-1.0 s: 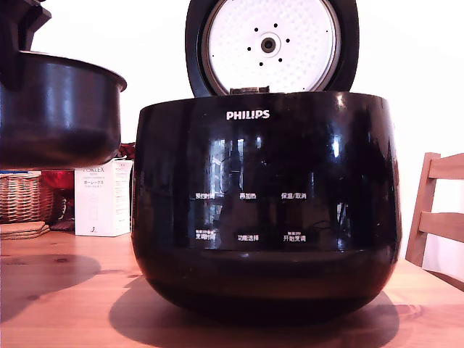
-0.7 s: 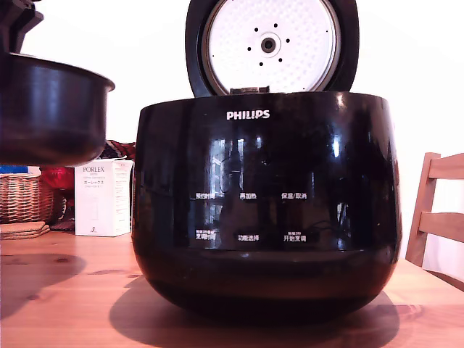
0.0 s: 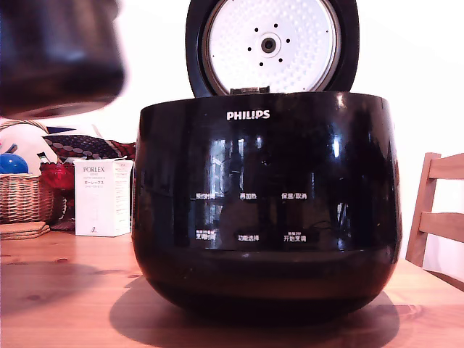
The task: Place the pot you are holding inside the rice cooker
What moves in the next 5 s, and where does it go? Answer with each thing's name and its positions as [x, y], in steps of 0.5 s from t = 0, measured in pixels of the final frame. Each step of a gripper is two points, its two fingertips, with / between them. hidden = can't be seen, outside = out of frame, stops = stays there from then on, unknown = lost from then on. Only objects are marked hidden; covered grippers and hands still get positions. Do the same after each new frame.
dark metal inner pot: [42, 49] [128, 34] [191, 35] [251, 41] [259, 61] [260, 78] [260, 94] [261, 107] [262, 115] [261, 136] [261, 139]
black robot gripper: [0, 18]/[0, 13] [51, 3]/[59, 2] [118, 0]/[128, 0] [190, 2]/[199, 2] [207, 50]/[214, 46] [206, 75]/[214, 71] [202, 95]/[210, 91] [202, 106]/[210, 102] [205, 108]/[216, 104] [204, 105]/[223, 98] [197, 99]/[208, 90]

